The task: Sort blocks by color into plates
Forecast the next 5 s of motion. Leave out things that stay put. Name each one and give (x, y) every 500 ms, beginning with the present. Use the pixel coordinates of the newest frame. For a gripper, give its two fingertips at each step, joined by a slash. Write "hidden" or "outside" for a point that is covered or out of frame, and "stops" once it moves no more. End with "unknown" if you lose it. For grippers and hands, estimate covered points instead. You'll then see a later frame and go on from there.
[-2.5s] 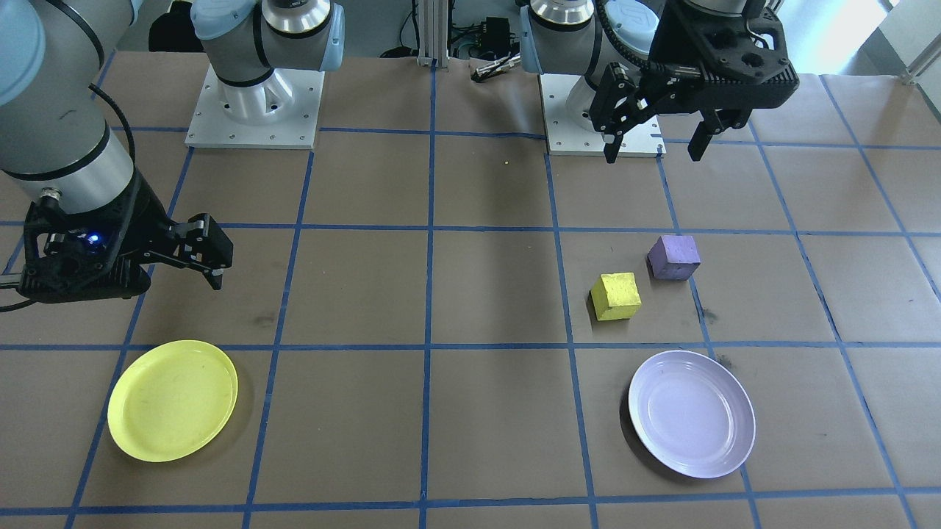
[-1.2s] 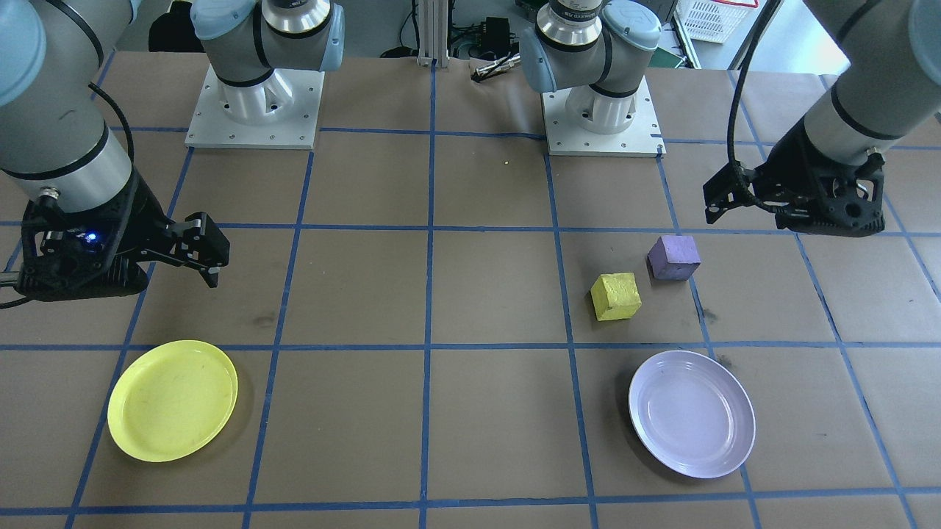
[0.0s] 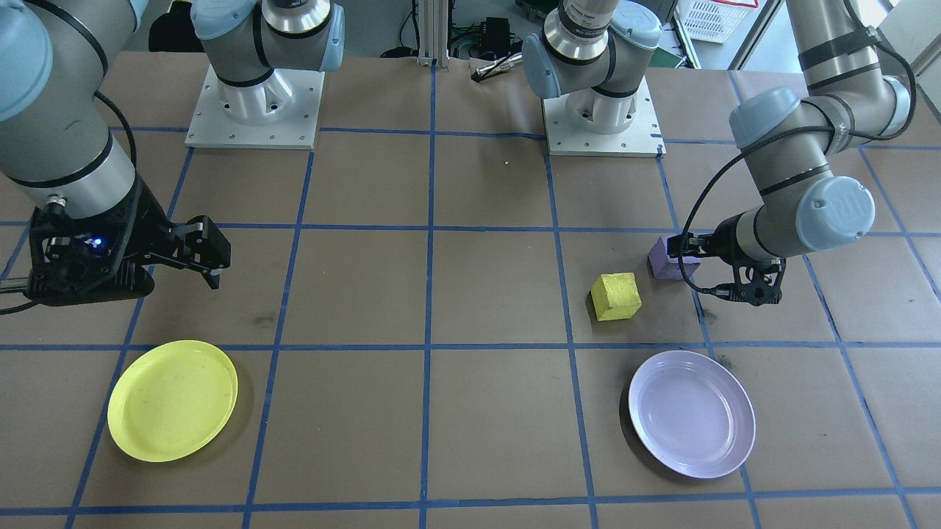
purple block: (675, 257) (675, 259) (675, 261) (701, 286) (726, 312) (737, 340) (715, 375) (712, 392) (714, 400) (716, 408) (718, 413)
robot's left gripper: (724, 257)/(675, 254) (705, 258)/(659, 254) (675, 257)/(666, 256) (676, 254)/(675, 254) (743, 276)/(742, 276) (735, 353)/(733, 353) (722, 377)/(710, 377) (743, 390)/(688, 391) (749, 389)/(693, 389) (762, 347)/(700, 347) (712, 297)/(653, 305)

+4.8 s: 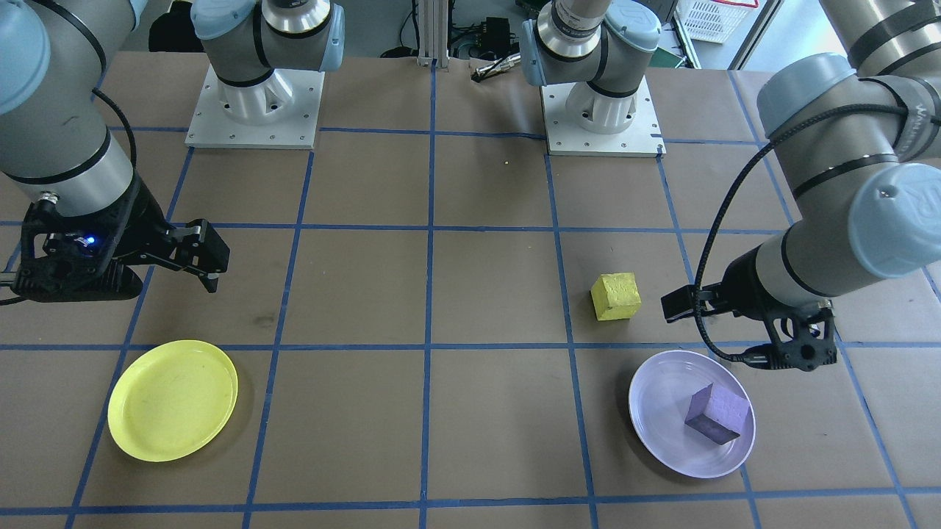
yellow block: (616, 297) (616, 297) (616, 297) (614, 297) (608, 299) (598, 299) (516, 282) (434, 266) (406, 274) (391, 285) (388, 286)
robot's left gripper: (733, 311)/(672, 317) (681, 287)/(627, 295) (655, 288)/(606, 296) (649, 289)/(601, 294) (618, 289)/(610, 290) (599, 289)/(599, 289) (523, 251)/(523, 251) (430, 243)/(430, 243) (398, 271)/(387, 272) (415, 271)/(364, 270) (418, 277)/(364, 274)

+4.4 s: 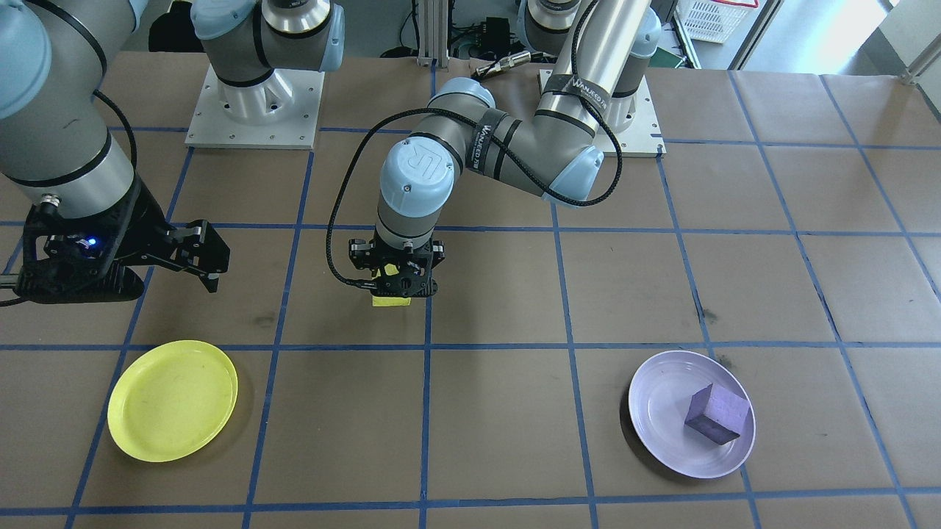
yellow block: (391, 285) (388, 286) (386, 287) (384, 288) (384, 288) (384, 288) (384, 288) (384, 288) (384, 288) (384, 288) (326, 314)
robot's left gripper: (416, 271)/(364, 270) (417, 277)/(364, 274) (460, 293)/(402, 286) (571, 283)/(511, 280) (635, 226)/(566, 226) (673, 160)/(593, 158) (691, 145)/(607, 140) (688, 150)/(606, 144) (676, 163)/(598, 156) (673, 172)/(596, 166) (671, 173)/(594, 167)
robot's right gripper: (212, 286)/(130, 289) (211, 284)/(130, 287) (213, 284)/(132, 287) (242, 278)/(166, 283) (323, 259)/(257, 267) (383, 272)/(324, 274) (400, 279)/(345, 280) (403, 280)/(351, 280) (400, 286)/(358, 286) (382, 295)/(382, 295) (378, 300)/(378, 300)

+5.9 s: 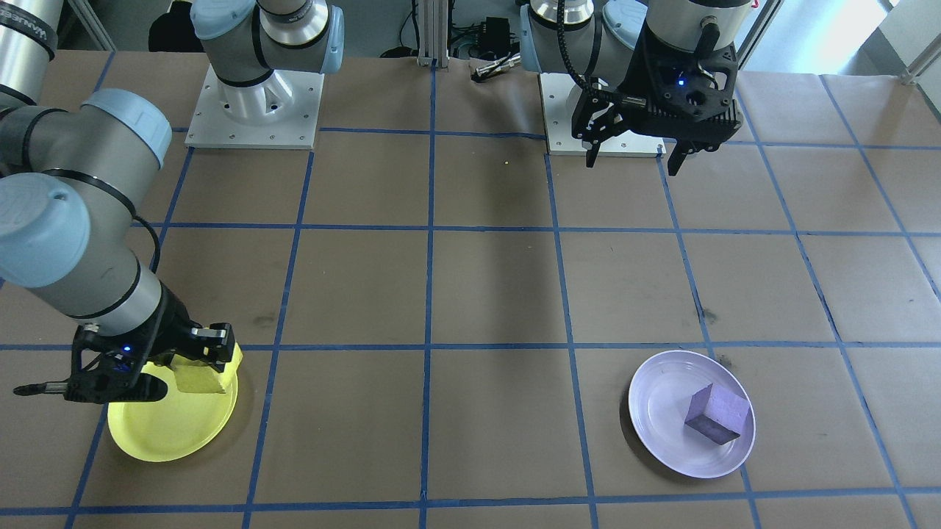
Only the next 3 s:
yellow block: (201, 370) (189, 382) (182, 393) (192, 402) stops
robot's right gripper: (207, 367)/(207, 367) (176, 390)/(172, 390) (207, 386)/(141, 395) (195, 381)/(125, 389) (175, 340)/(96, 345) (222, 261)/(145, 257) (243, 245)/(167, 241)

